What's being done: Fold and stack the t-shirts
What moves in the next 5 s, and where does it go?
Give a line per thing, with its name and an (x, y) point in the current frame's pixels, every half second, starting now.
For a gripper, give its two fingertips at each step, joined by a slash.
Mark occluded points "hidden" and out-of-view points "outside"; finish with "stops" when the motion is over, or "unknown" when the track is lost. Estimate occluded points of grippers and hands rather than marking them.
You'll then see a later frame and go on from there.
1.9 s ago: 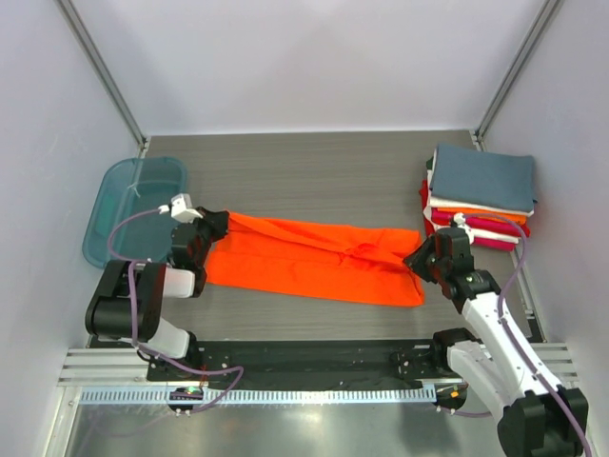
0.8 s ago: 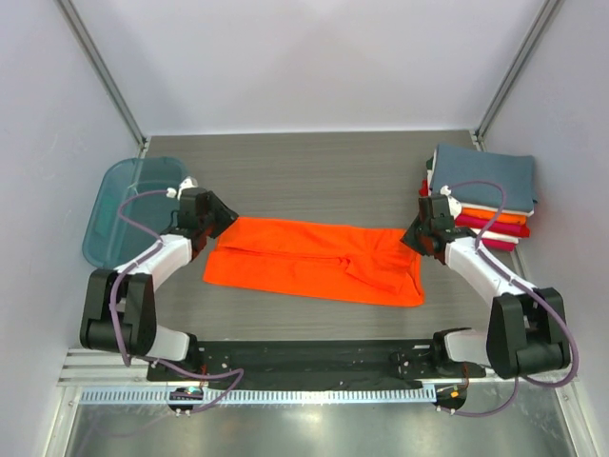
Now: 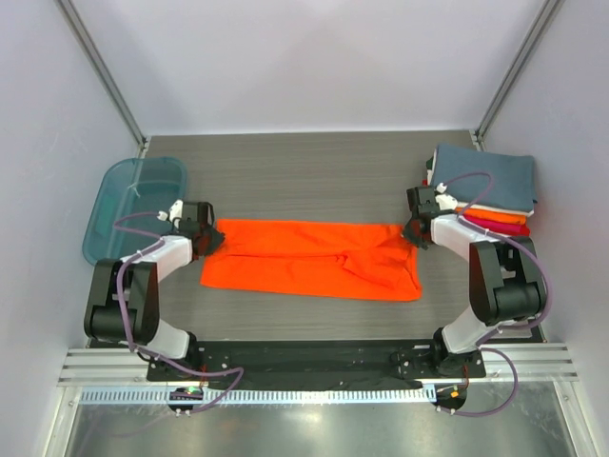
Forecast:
orange t-shirt: (313, 259) (312, 258) (312, 258) (312, 258) (307, 252) (304, 256) (303, 258) (308, 254) (323, 248) (335, 252) (320, 254)
robot's left gripper: (218, 243)/(221, 240) (217, 228)/(222, 223) (230, 226)/(235, 222) (228, 226)/(232, 222) (222, 223)/(225, 219) (214, 235)/(218, 231) (212, 239)/(216, 235) (215, 252)/(218, 249) (258, 285)/(261, 282) (287, 314)/(291, 311) (277, 316)/(282, 312)
robot's right gripper: (411, 240)/(411, 240) (395, 221)/(395, 221) (378, 222)/(378, 222) (402, 225)/(402, 225) (401, 224)/(401, 224) (399, 216)/(399, 216) (388, 220)/(388, 220) (383, 202)/(383, 202) (365, 165)/(365, 165) (327, 166)/(327, 166) (304, 167)/(304, 167)

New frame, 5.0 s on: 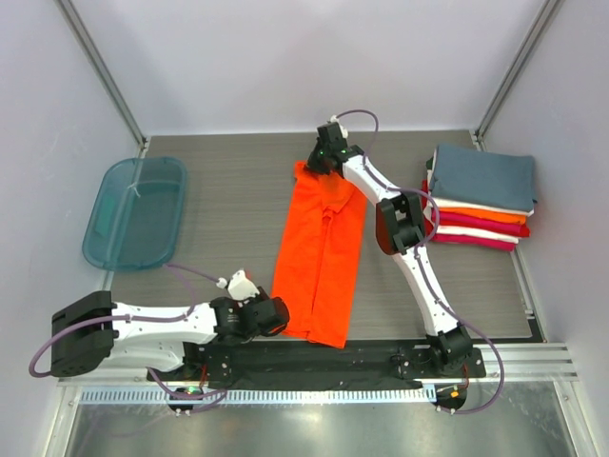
orange t-shirt: (320, 254) (320, 252) (320, 252) (320, 252) (320, 252) (321, 243) (324, 228) stops
robot's left gripper: (277, 316)/(282, 312) (274, 302)/(285, 294) (248, 257)/(261, 247) (268, 217)/(282, 209) (281, 218)/(291, 213) (287, 208)/(289, 207) (272, 191)/(281, 183) (275, 240)/(286, 234) (280, 294)/(291, 289) (283, 302)/(293, 297) (286, 303)/(292, 299)
robot's right gripper: (305, 167)/(305, 167) (299, 154)/(309, 158) (332, 162)/(347, 166) (355, 212)/(366, 215) (358, 215)/(362, 216) (356, 203)/(358, 204) (347, 183)/(360, 188) (361, 235)/(375, 238) (364, 292)/(375, 295) (365, 300)/(372, 301) (365, 308)/(371, 309)

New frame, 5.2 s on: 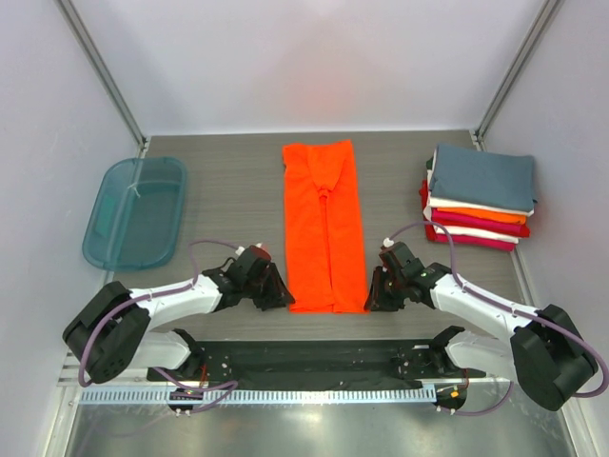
orange t-shirt: (324, 228) (324, 230) (323, 230) (320, 210) (321, 200) (320, 195) stops
robot's left gripper: (287, 303)/(294, 300) (290, 306)/(290, 306) (287, 301)/(287, 301) (284, 255)/(284, 255) (285, 217)/(285, 217) (285, 201)/(285, 201) (284, 197)/(284, 197) (278, 201)/(287, 189) (275, 227)/(286, 215) (280, 246)/(289, 238) (280, 245)/(286, 240)
robot's right gripper: (365, 308)/(370, 309) (365, 310)/(365, 310) (363, 300)/(363, 300) (356, 254)/(356, 254) (364, 217)/(364, 217) (361, 203)/(361, 203) (359, 199)/(359, 199) (348, 191)/(365, 198) (356, 221)/(368, 226) (355, 238)/(360, 240) (357, 241)/(358, 241)

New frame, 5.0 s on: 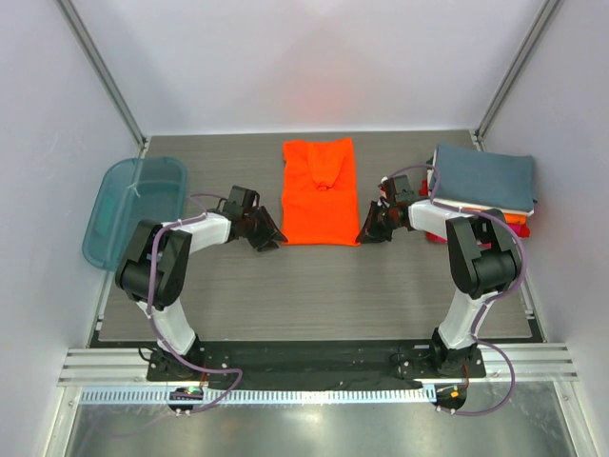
orange t-shirt: (320, 192) (320, 194) (322, 207) (321, 226) (321, 233) (320, 228) (320, 221) (320, 205) (318, 205) (319, 220) (319, 236)
robot's left gripper: (280, 245)/(286, 240) (282, 242)/(282, 242) (278, 240)/(278, 240) (279, 270)/(279, 270) (279, 263)/(279, 263) (272, 231)/(272, 231) (274, 207)/(274, 207) (275, 184)/(275, 184) (277, 204)/(277, 204) (291, 263)/(291, 263) (291, 310)/(292, 310)
robot's right gripper: (357, 241)/(358, 241) (357, 242)/(357, 242) (363, 242)/(363, 242) (371, 262)/(371, 262) (374, 255)/(374, 255) (365, 220)/(365, 220) (361, 201)/(361, 201) (356, 175)/(356, 175) (361, 199)/(361, 199) (377, 247)/(378, 247) (379, 273)/(390, 278)

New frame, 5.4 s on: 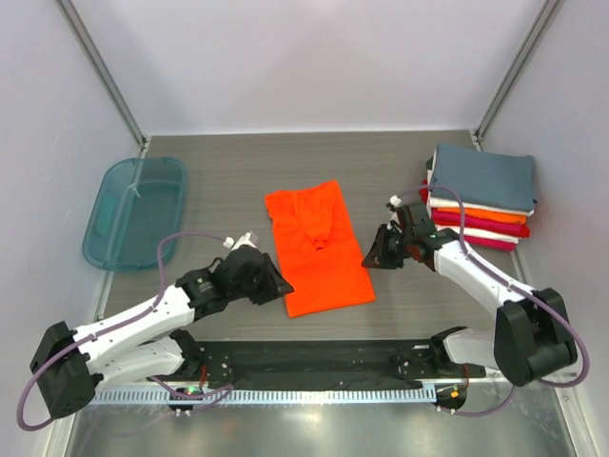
robot's left gripper: (286, 292)/(292, 288) (294, 264)/(294, 264) (290, 252)/(290, 252) (287, 244)/(287, 244) (307, 254)/(308, 254) (295, 265)/(295, 265) (289, 269)/(289, 269) (301, 277)/(301, 277) (282, 293)/(282, 293) (285, 293)/(285, 293) (302, 294)/(302, 294)
robot's right gripper: (363, 264)/(364, 265) (340, 253)/(340, 253) (352, 248)/(352, 248) (369, 246)/(370, 247) (341, 254)/(342, 254) (343, 267)/(343, 267) (370, 268)/(370, 268) (327, 282)/(327, 282) (356, 297)/(356, 297) (349, 293)/(349, 293) (317, 299)/(317, 299)

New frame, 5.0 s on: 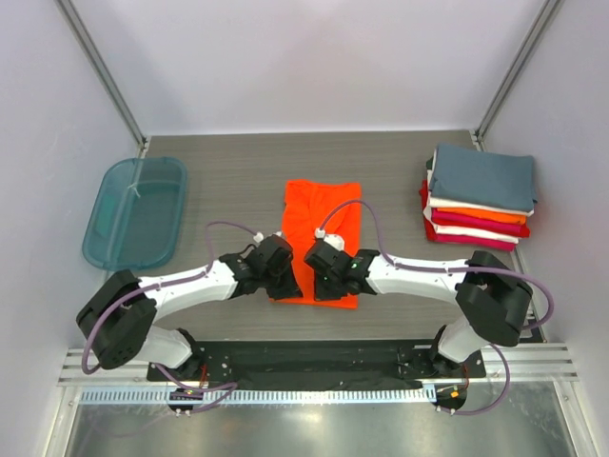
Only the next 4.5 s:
robot's left gripper: (302, 294)/(302, 294) (287, 303)/(287, 303) (269, 290)/(271, 290) (269, 298)/(271, 297) (271, 299)/(273, 298) (275, 298)/(276, 298) (271, 300)/(273, 299) (268, 299)/(272, 297) (273, 301)/(278, 299) (282, 297)/(282, 297)
robot's right gripper: (317, 298)/(317, 298) (349, 310)/(349, 310) (362, 307)/(370, 307) (356, 308)/(363, 308) (354, 308)/(360, 308) (354, 307)/(357, 307) (354, 304)/(362, 305) (356, 302)/(365, 302) (356, 304)/(360, 304) (358, 303)/(358, 303)

